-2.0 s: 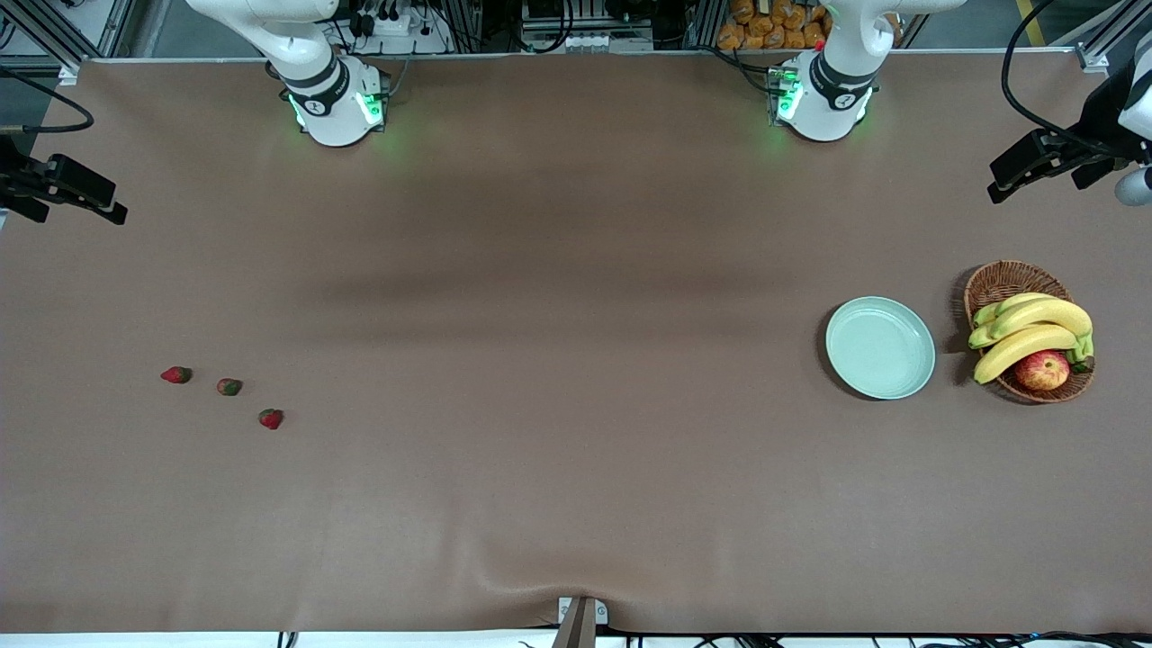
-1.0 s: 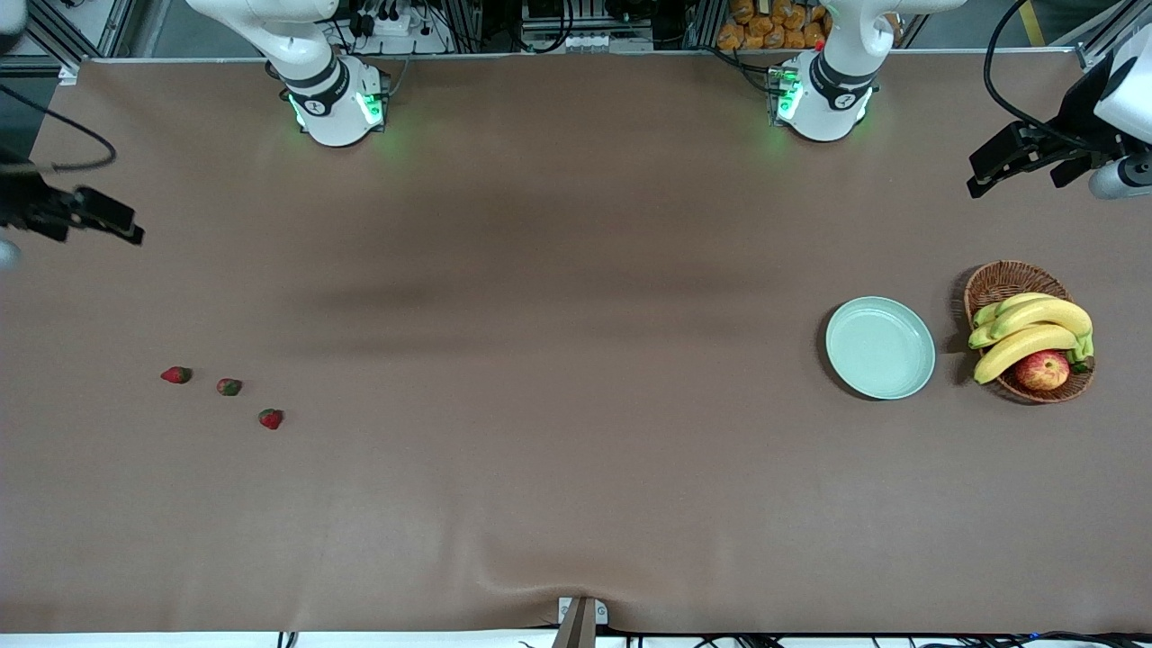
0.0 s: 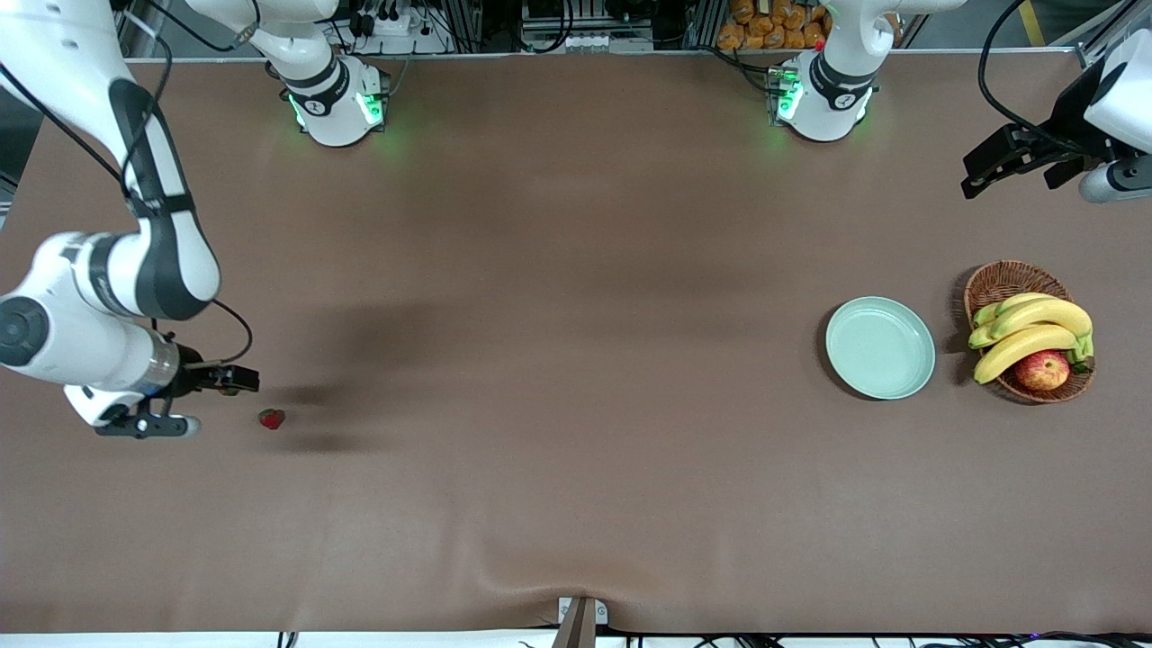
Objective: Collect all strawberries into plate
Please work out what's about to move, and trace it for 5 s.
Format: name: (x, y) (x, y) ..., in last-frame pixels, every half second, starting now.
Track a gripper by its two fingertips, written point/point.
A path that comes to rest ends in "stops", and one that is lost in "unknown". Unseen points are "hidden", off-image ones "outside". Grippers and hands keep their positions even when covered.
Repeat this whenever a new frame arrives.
red strawberry: (270, 418) (270, 418) (270, 418) (270, 418) (269, 419) (267, 421) (347, 407) (440, 391) (539, 364) hidden hidden
robot's left gripper: (967, 194)/(1043, 184) (965, 195)/(1041, 185) (963, 196)/(1038, 185) (960, 197)/(1034, 186) (956, 197)/(1031, 187) (955, 197)/(1029, 187) (954, 200)/(1028, 190) (952, 210)/(1026, 200) (935, 225)/(1007, 217) (876, 250)/(943, 242) (809, 278)/(872, 266)
robot's right gripper: (201, 384)/(253, 385) (234, 409)/(282, 403) (243, 416)/(289, 408) (247, 423)/(292, 414) (253, 420)/(288, 413) (260, 418)/(276, 414) (283, 427)/(300, 422) (411, 405)/(426, 398) (535, 363)/(551, 359) (603, 340)/(619, 338) (621, 335)/(636, 333)

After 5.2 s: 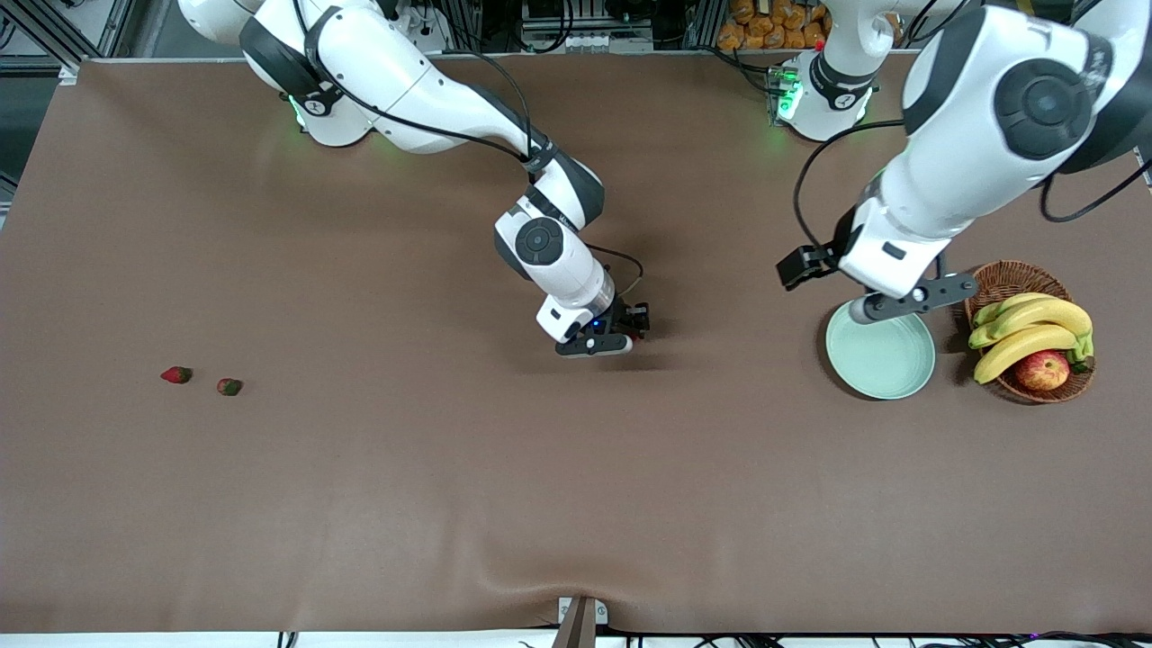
robot's left gripper: (789, 285)/(850, 271) (735, 304)/(793, 286) (668, 332)/(719, 311) (639, 320)/(686, 295) (619, 311)/(664, 293) (619, 304)/(657, 298) (603, 297)/(641, 296) (605, 297)/(639, 296) (617, 301)/(632, 300) (714, 335)/(730, 332) (826, 347)/(844, 344)
robot's right gripper: (615, 337)/(641, 334) (593, 355)/(639, 351) (508, 385)/(557, 388) (371, 412)/(422, 418) (279, 424)/(332, 427) (194, 435)/(248, 430) (186, 404)/(235, 400) (192, 396)/(239, 379) (205, 404)/(246, 375) stops

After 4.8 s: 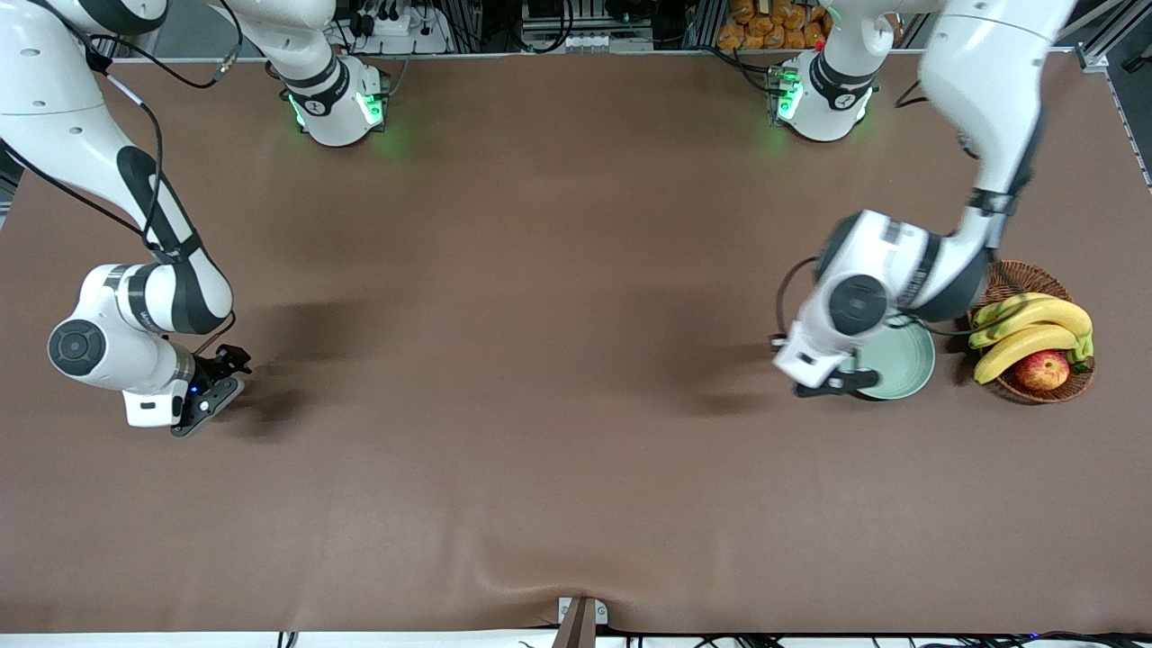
robot's left gripper: (796, 346)/(813, 343) (852, 343)/(869, 339) (866, 338)/(885, 335) (877, 355)/(927, 343) (890, 354)/(948, 340) (876, 343)/(936, 328) (851, 331)/(911, 318) (828, 324)/(888, 313) (791, 314)/(850, 307) (752, 314)/(810, 308) (681, 334)/(735, 333)
robot's right gripper: (207, 403)/(244, 370) (210, 399)/(242, 370) (223, 390)/(235, 379) (235, 398)/(248, 386) (319, 408)/(332, 397) (425, 392)/(440, 385) (532, 365)/(548, 362) (601, 363)/(616, 360) (609, 368)/(634, 362) (555, 392)/(604, 387) (404, 414)/(454, 419)

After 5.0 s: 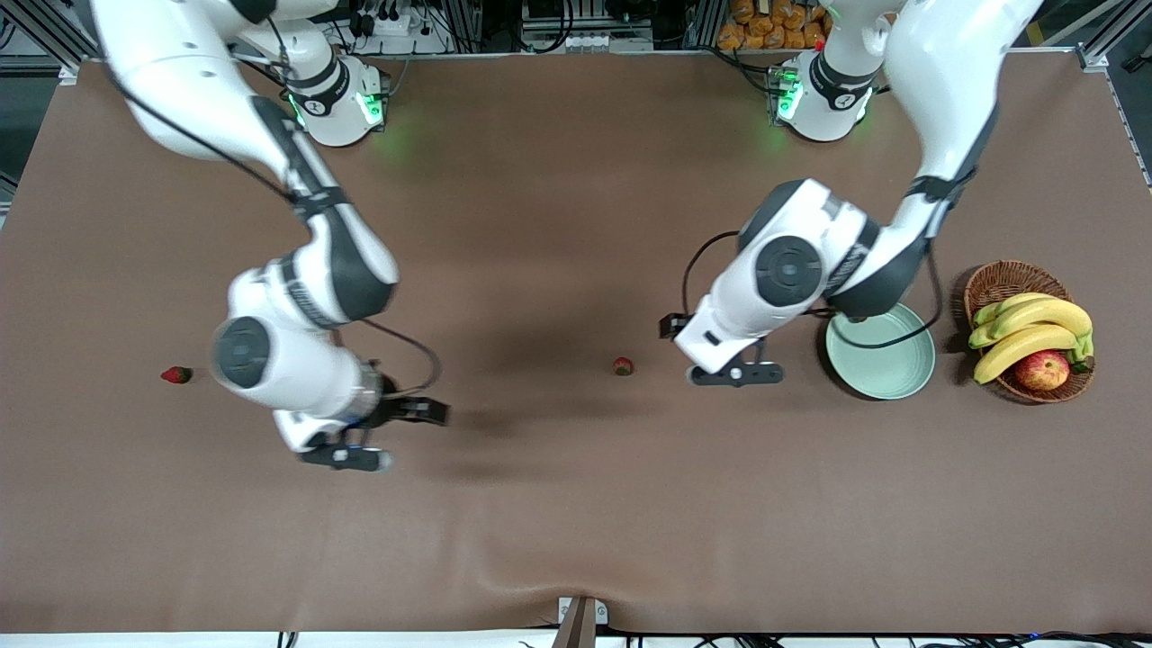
dark red strawberry: (623, 365) (623, 365) hidden hidden hidden hidden hidden hidden hidden (850, 356) (850, 356)
red strawberry: (176, 374) hidden hidden (176, 374) (176, 374) (176, 374) (176, 374) (176, 374) hidden (196, 396) (262, 407)
robot's left gripper: (674, 337)/(728, 336) (622, 357)/(671, 350) (604, 368)/(650, 358) (607, 373)/(644, 365) (613, 371)/(632, 367) (655, 397)/(671, 392) (765, 375)/(783, 370) (833, 354)/(849, 349) (850, 358)/(866, 352) (844, 366)/(888, 351) (845, 375)/(896, 359)
robot's right gripper: (390, 415)/(439, 420) (246, 399)/(297, 398) (153, 385)/(206, 379) (131, 386)/(183, 366) (133, 386)/(174, 351) (148, 383)/(177, 342) (153, 397)/(176, 354) (157, 399)/(179, 356) (167, 391)/(179, 367) (179, 392)/(187, 377) (259, 419)/(268, 404)

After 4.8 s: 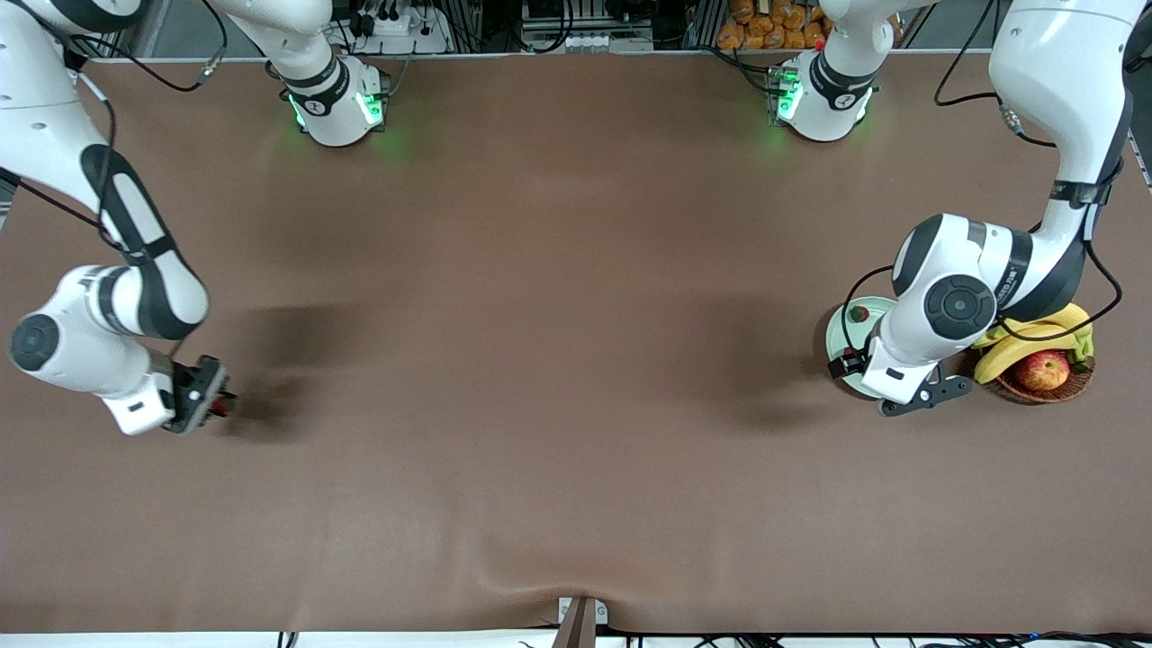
red strawberry: (221, 407) (336, 407) hidden hidden hidden hidden (630, 380) hidden hidden hidden hidden
robot's left gripper: (844, 372)/(894, 355) (848, 381)/(899, 363) (836, 378)/(887, 360) (825, 373)/(877, 356) (792, 369)/(842, 348) (714, 360)/(761, 333) (672, 361)/(716, 332) (623, 379)/(667, 357) (610, 389)/(656, 374) (617, 389)/(657, 377) (618, 384)/(646, 376)
robot's right gripper: (221, 412)/(229, 397) (327, 419)/(337, 405) (425, 406)/(438, 395) (533, 380)/(548, 372) (611, 387)/(626, 379) (613, 401)/(644, 385) (535, 435)/(584, 417) (408, 443)/(460, 424) (255, 395)/(314, 385) (151, 338)/(216, 334) (85, 277)/(152, 273)

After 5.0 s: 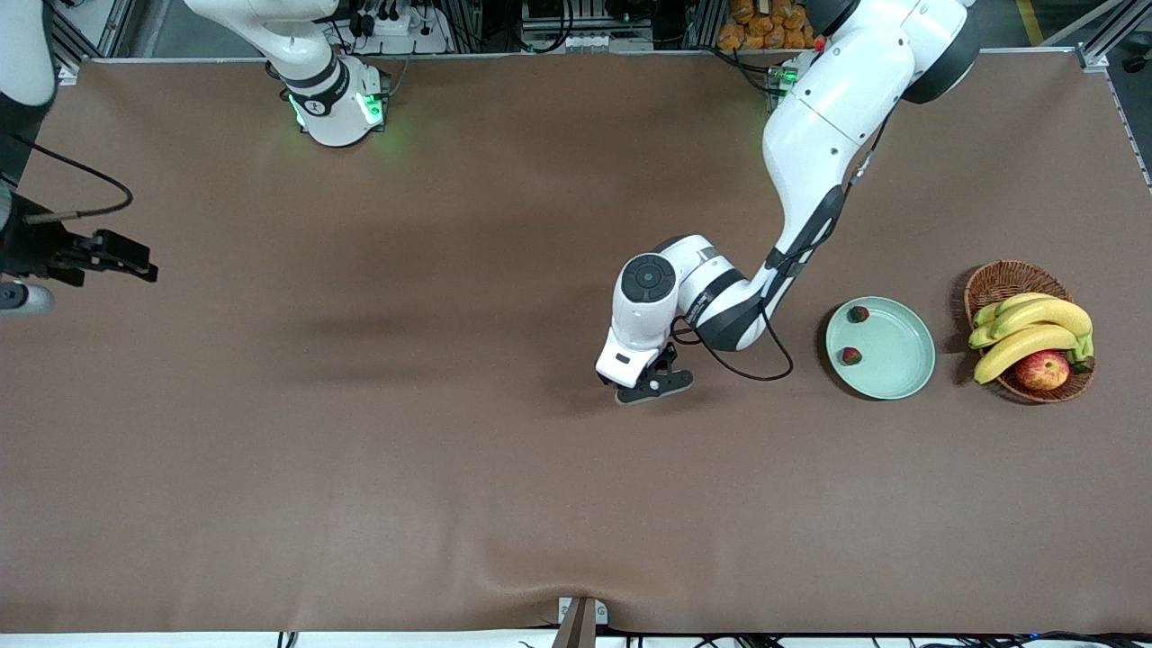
robot's left gripper: (617, 384)/(646, 376) (627, 388)/(642, 384) (682, 397)/(699, 391) (799, 378)/(816, 372) (864, 355)/(881, 352) (895, 363)/(914, 362) (894, 374)/(947, 371) (920, 360)/(984, 353) (945, 320)/(1016, 311) (946, 304)/(1024, 297) (944, 301)/(1023, 294)
robot's right gripper: (87, 280)/(154, 276) (68, 243)/(136, 243) (71, 234)/(140, 233) (65, 225)/(136, 223) (58, 213)/(130, 211) stops

